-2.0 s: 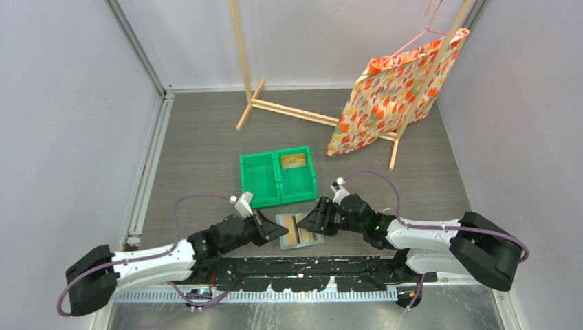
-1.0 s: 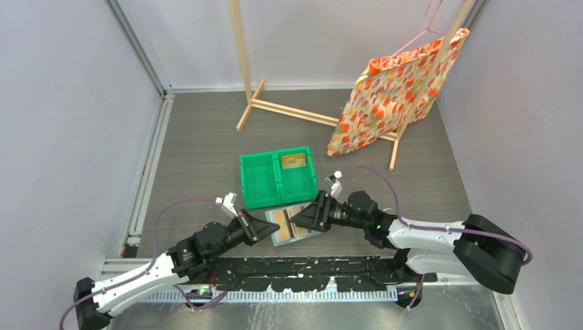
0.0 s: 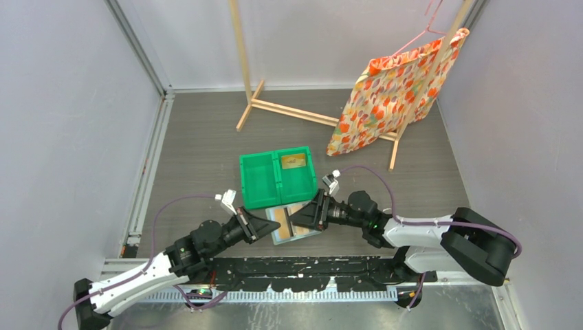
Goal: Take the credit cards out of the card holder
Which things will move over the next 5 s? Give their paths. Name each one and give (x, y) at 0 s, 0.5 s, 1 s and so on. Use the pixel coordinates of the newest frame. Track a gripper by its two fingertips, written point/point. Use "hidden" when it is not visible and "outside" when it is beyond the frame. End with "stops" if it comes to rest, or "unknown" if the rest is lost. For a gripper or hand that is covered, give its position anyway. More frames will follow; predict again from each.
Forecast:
pale green card holder: (293, 223) (295, 223) (295, 223) (291, 221) (292, 220) (293, 221) (292, 222) (284, 229) stops
gold credit card with black stripe: (284, 224) (286, 224) (287, 224) (284, 221) (284, 221) (287, 221) (299, 221) (319, 208) (314, 185) (307, 169) (303, 164)
robot's left gripper: (279, 223)/(279, 223) (280, 224)/(280, 224) (281, 223)/(281, 223) (278, 221)/(278, 221) (278, 221)/(278, 221) (279, 221)/(279, 221) (276, 223)/(276, 223) (270, 229)/(270, 229) stops
robot's right gripper: (289, 218)/(293, 221) (291, 218)/(295, 222) (289, 221)/(292, 224) (292, 218)/(292, 219) (292, 218)/(292, 219) (292, 219)/(292, 219) (304, 221)/(304, 221) (326, 207)/(326, 207) (312, 174)/(312, 174) (310, 166)/(311, 166) (305, 160)/(305, 160)

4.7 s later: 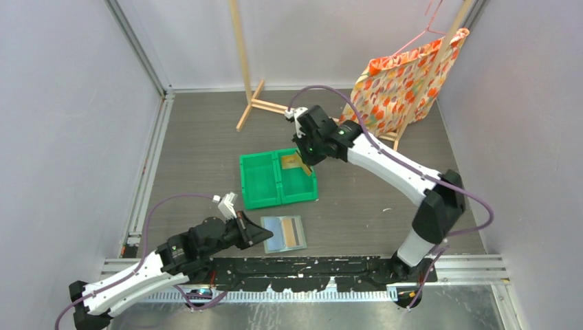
gold credit card with black stripe: (304, 164) (302, 163) hidden (297, 157) (295, 159) (294, 161) (294, 163) (294, 166) (295, 172) stops
robot's right gripper: (306, 161)/(306, 161) (301, 158)/(301, 158) (300, 140)/(300, 140) (295, 145)/(296, 145) (292, 150)/(292, 150) (296, 157)/(296, 157) (297, 165)/(297, 165) (295, 164)/(296, 166) (295, 166)/(296, 168) (296, 165)/(296, 166) (293, 154)/(297, 160)

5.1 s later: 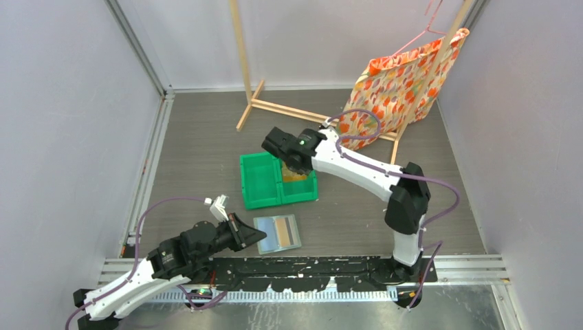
pale green card holder: (277, 233) (280, 236) (285, 238) (289, 238) (289, 237) (290, 238) (292, 236) (294, 234) stops
robot's left gripper: (264, 233)/(265, 233) (265, 233)/(265, 233) (274, 239)/(274, 239) (276, 237)/(276, 237) (275, 236)/(276, 236) (276, 237)/(276, 237) (278, 236)/(278, 236) (275, 234)/(276, 234) (261, 233)/(273, 231) (267, 209)/(283, 209) (284, 229)/(290, 228)
robot's right gripper: (295, 155)/(301, 162) (310, 194)/(316, 195) (310, 222)/(316, 222) (296, 230)/(301, 231) (301, 231)/(306, 232) (306, 231)/(315, 232) (305, 236)/(312, 237) (306, 235)/(306, 235) (310, 236)/(310, 236) stops

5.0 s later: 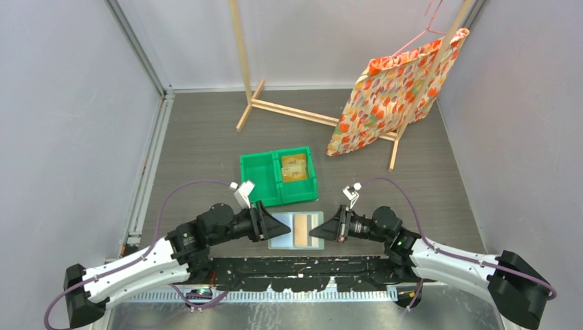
pale green card holder: (296, 231) (296, 230) (296, 229) (296, 229) (297, 230) (295, 232) (284, 231) stops
robot's left gripper: (285, 229)/(290, 228) (291, 229)/(294, 228) (294, 230)/(296, 229) (251, 226)/(262, 221) (273, 238)/(283, 234) (285, 230)/(285, 230) (273, 227)/(273, 227) stops
robot's right gripper: (310, 233)/(310, 233) (310, 232)/(310, 232) (310, 232)/(310, 232) (311, 231)/(311, 231) (310, 232)/(310, 232) (308, 235)/(308, 235) (312, 230)/(318, 231) (302, 229)/(309, 231) (289, 230)/(297, 233) stops

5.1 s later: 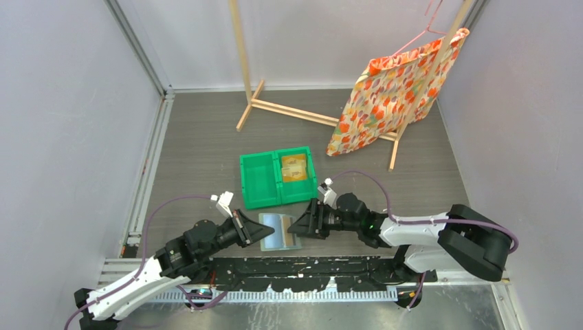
robot's right gripper: (288, 230)/(297, 234) (285, 230)/(291, 235) (289, 230)/(291, 233) (284, 233)/(285, 235) (277, 242)/(281, 245) (275, 243)/(279, 247) (278, 245)/(284, 250) (285, 250)/(291, 254) (284, 243)/(288, 244) (280, 235)/(283, 236) (276, 235)/(278, 235)

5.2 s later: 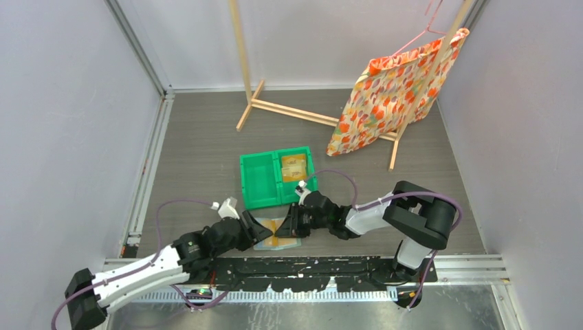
robot's left gripper: (261, 238)/(271, 232) (266, 236)/(267, 236) (270, 228)/(270, 227) stops
robot's right gripper: (275, 234)/(278, 235) (280, 231)/(284, 232) (280, 223)/(285, 227) (284, 220)/(287, 224) (282, 220)/(286, 223) (279, 222)/(283, 226) (276, 224)/(280, 227) stops

